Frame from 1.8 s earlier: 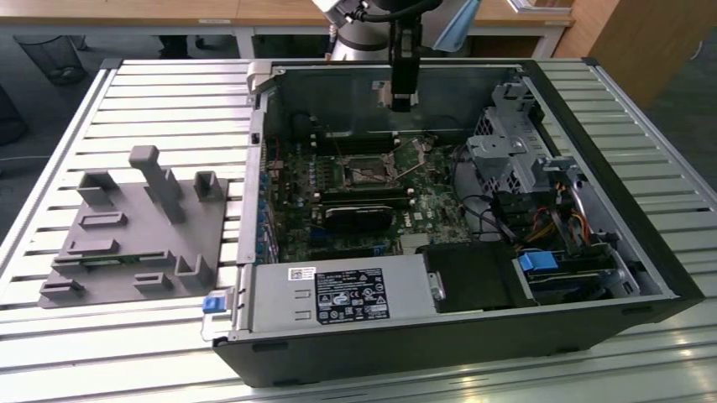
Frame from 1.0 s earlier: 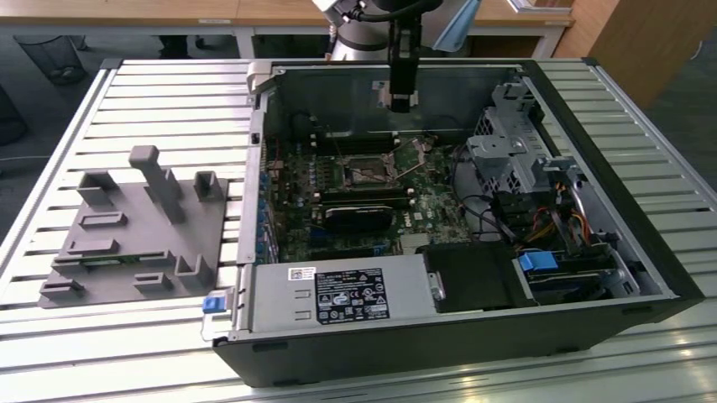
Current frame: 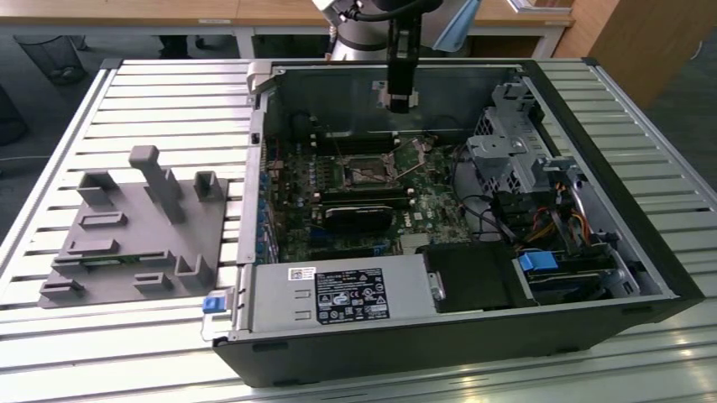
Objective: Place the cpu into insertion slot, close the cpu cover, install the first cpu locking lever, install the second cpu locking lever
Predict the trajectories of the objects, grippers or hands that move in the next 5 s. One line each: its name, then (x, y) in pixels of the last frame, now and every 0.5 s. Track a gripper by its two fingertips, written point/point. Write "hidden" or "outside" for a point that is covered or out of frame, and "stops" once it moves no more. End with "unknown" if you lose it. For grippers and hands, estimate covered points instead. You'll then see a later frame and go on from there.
silver square CPU: (398, 97) (398, 98) (398, 98) (396, 101) (394, 104) (392, 107) (390, 111) (389, 115) (387, 119) (387, 123) (385, 128)
gripper: (402, 138)/(404, 114) (402, 139)/(404, 114) (402, 139)/(404, 115) (401, 139)/(404, 115) (397, 143)/(401, 119) (395, 147)/(397, 123) (396, 150)/(395, 126) (396, 154)/(392, 130) (396, 157)/(390, 133) (395, 160)/(389, 136) (395, 163)/(388, 140)

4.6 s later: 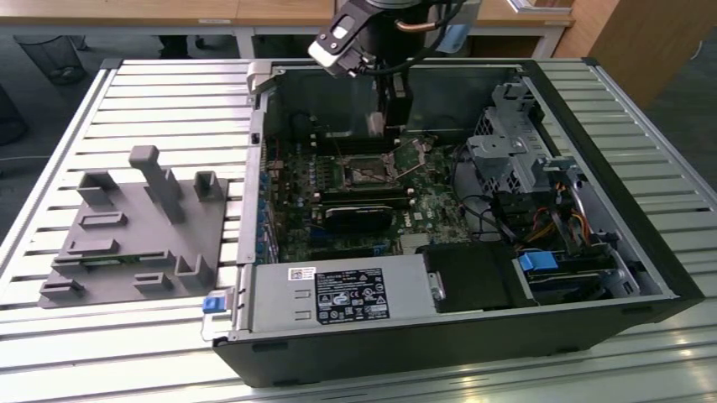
silver square CPU: (387, 124) (384, 128) (382, 132) (380, 135) (378, 138) (376, 141) (375, 145) (374, 148) (374, 152) stops
gripper: (395, 161)/(389, 137) (395, 164)/(388, 141) (393, 167)/(386, 144) (391, 169)/(385, 146) (386, 173)/(381, 150) (384, 176)/(379, 154) (383, 179)/(378, 157) (382, 183)/(378, 160) (382, 186)/(377, 164) stops

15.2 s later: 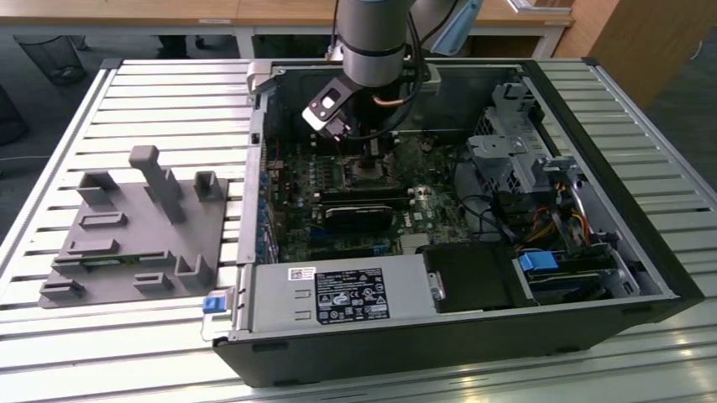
gripper: (373, 186)/(373, 185) (373, 185)/(373, 185) (373, 184)/(373, 183) (373, 183)/(373, 182) (373, 181)/(373, 180) (373, 177)/(373, 176) (373, 168)/(373, 167) (374, 163)/(374, 162) (374, 165)/(374, 164) (375, 169)/(375, 168) (383, 168)/(383, 167)

